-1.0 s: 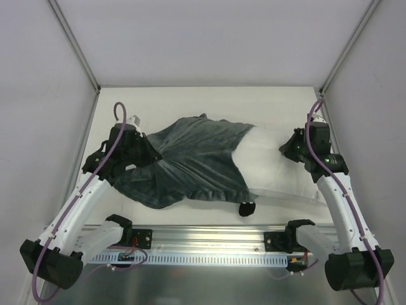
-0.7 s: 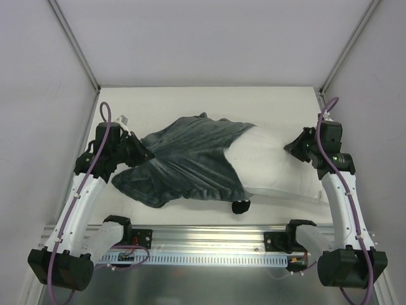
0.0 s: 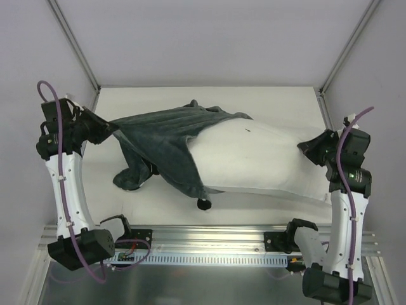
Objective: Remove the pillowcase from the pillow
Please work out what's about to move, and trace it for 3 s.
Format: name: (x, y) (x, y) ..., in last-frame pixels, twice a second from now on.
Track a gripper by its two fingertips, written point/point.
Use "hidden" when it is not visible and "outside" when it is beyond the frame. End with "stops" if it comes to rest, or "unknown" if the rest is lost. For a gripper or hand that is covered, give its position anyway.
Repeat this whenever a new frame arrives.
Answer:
dark grey pillowcase: (164, 145) (153, 162) (151, 163) (150, 157) (127, 154) (115, 157) (121, 160)
white pillow: (255, 159) (275, 183) (271, 184) (277, 172) (281, 155) (279, 148) (277, 147)
robot's left gripper: (116, 126)/(116, 126) (106, 129)/(106, 129) (110, 127)/(110, 127) (108, 125)/(108, 125) (80, 93)/(80, 93) (111, 113)/(127, 97) (126, 127)/(145, 118)
robot's right gripper: (302, 145)/(302, 145) (286, 147)/(304, 157) (229, 178)/(249, 165) (230, 167)/(230, 167) (259, 115)/(259, 115) (239, 115)/(260, 116) (264, 115)/(289, 118)

